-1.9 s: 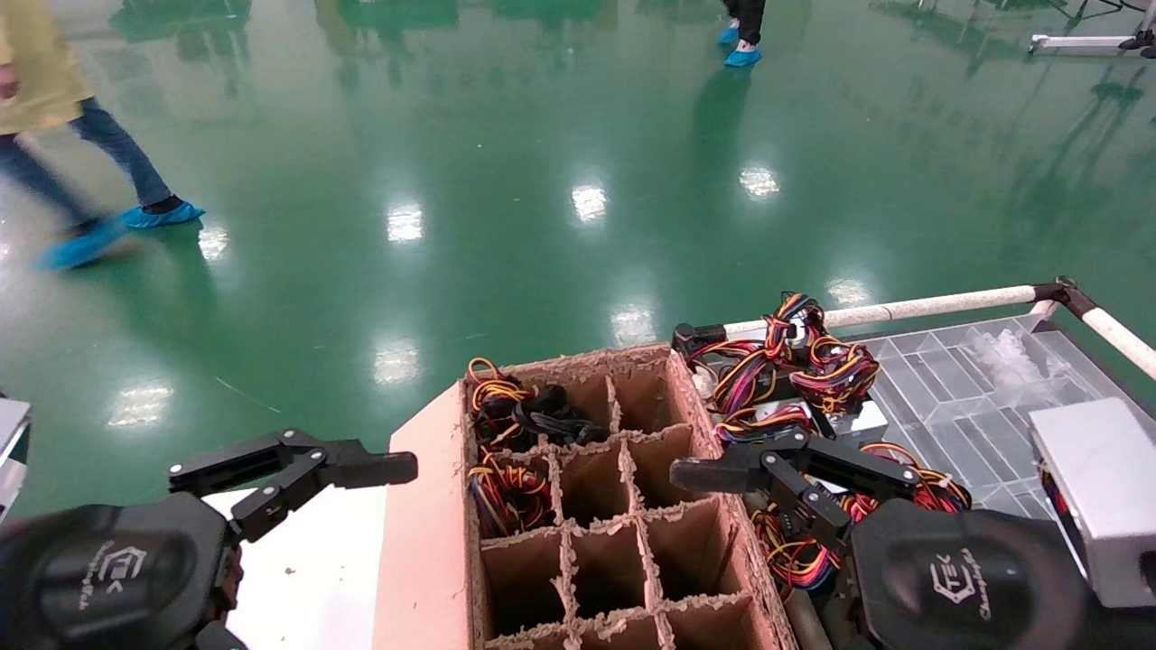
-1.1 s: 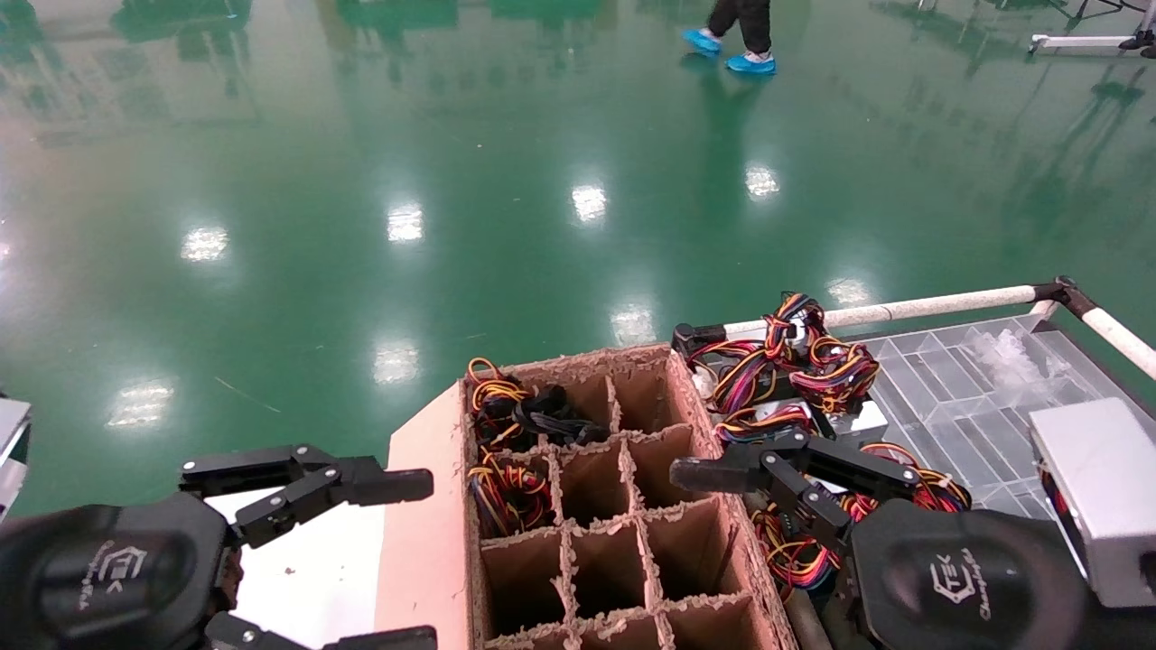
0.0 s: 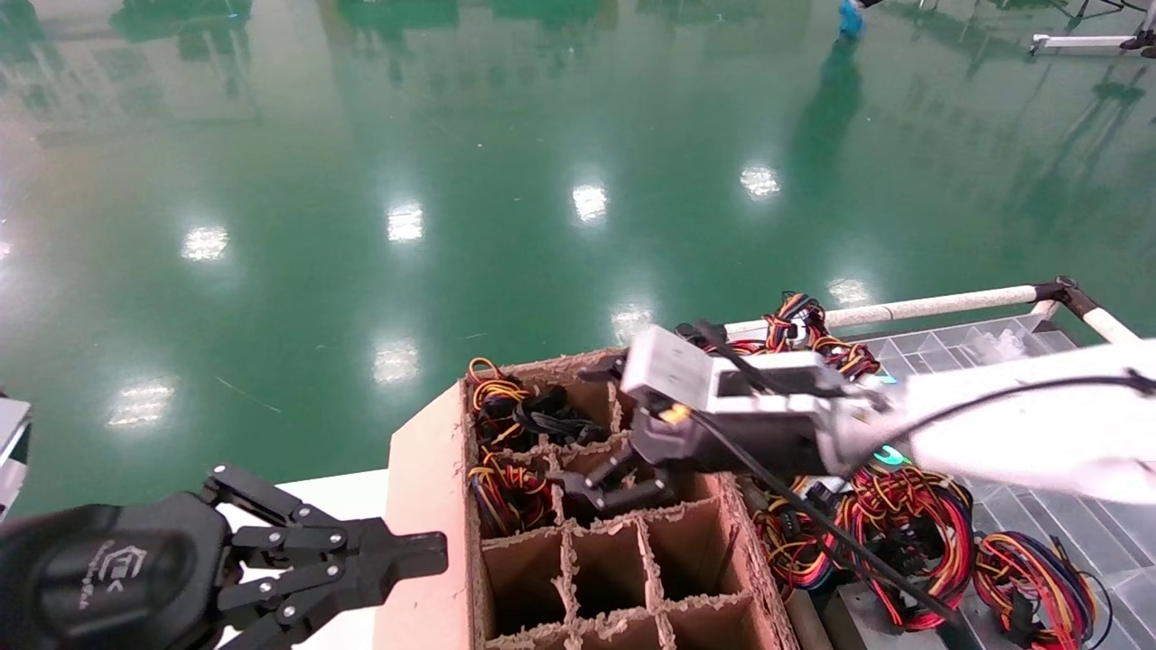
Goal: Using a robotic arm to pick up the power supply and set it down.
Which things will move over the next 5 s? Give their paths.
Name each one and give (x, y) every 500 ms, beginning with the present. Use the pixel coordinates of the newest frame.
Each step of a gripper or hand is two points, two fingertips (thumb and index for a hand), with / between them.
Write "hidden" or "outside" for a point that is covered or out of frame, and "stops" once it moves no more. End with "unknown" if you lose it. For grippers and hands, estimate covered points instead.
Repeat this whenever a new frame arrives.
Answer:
grey power supply with black cables: (567, 430) (567, 430) (567, 430) (566, 428) (565, 422) (567, 388) (582, 282) (710, 218) (824, 213) (883, 240) (872, 278)
robot's left gripper: (445, 554)/(445, 540) (445, 552)/(445, 542) (445, 552)/(445, 542) (445, 552)/(445, 542) (445, 561)/(444, 534) (437, 599)/(437, 503) (417, 647)/(419, 473) outside/(410, 463) stops
robot's right gripper: (563, 474)/(582, 396) (525, 450)/(539, 388) (522, 444)/(530, 408) (522, 436)/(524, 426) (513, 381)/(515, 377) (520, 254)/(522, 250) (575, 65)/(577, 60) outside outside (914, 31)/(918, 27) (898, 108)/(901, 105)

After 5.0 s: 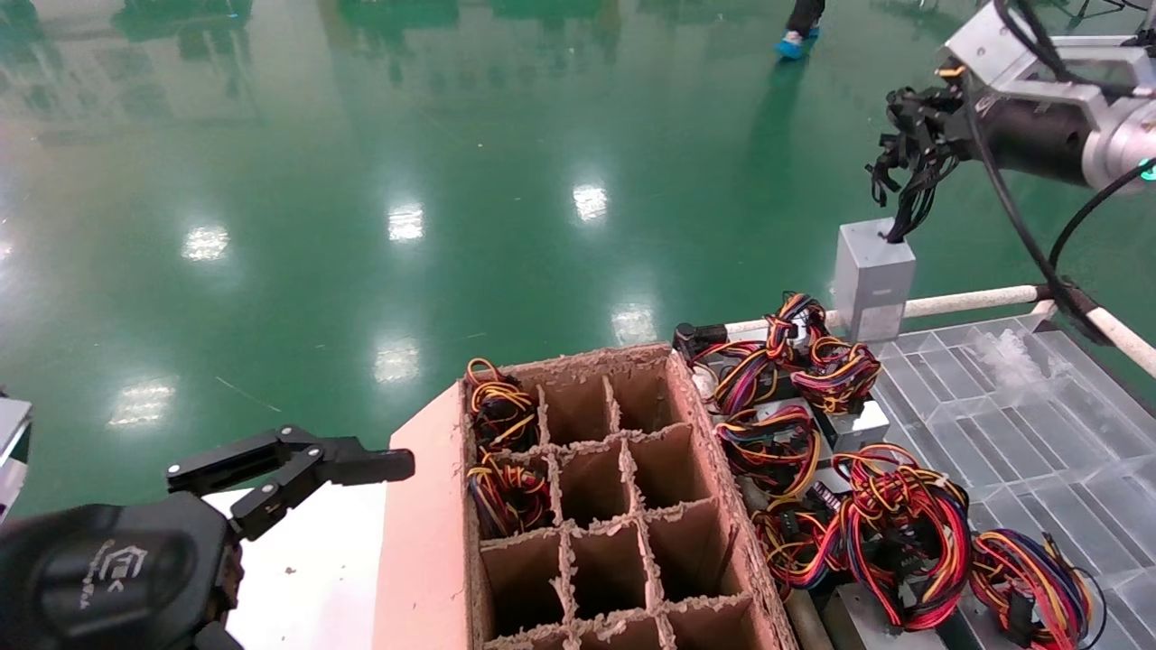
grey power supply with black cables: (872, 278) (854, 308) (847, 323) (847, 327) (846, 318) (845, 325) (853, 307) (856, 311) (859, 324) (865, 337) (864, 345)
robot's right gripper: (898, 108)/(901, 105) (857, 163)/(861, 160) (852, 186)/(855, 183) (859, 173)/(863, 172) (866, 158)/(870, 157) (873, 169)/(876, 169) (906, 138)/(910, 139) (912, 145)/(916, 146) (930, 163)/(933, 164) (956, 186)/(959, 188) (949, 196)/(952, 197)

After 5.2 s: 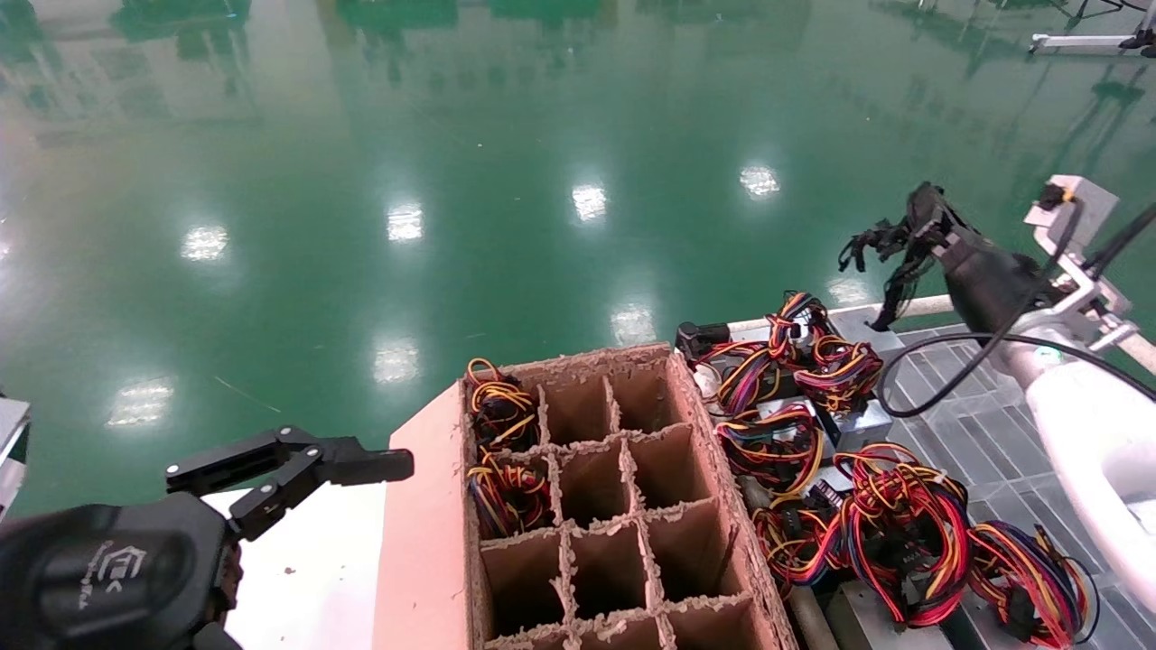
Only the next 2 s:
human hand on the right: outside outside outside (923, 153)/(905, 173) (804, 188)/(787, 214)
robot's right gripper: (930, 194)/(933, 195) (916, 193)/(919, 194) (915, 197)/(921, 199) (915, 179)/(940, 187) (933, 92)/(990, 98)

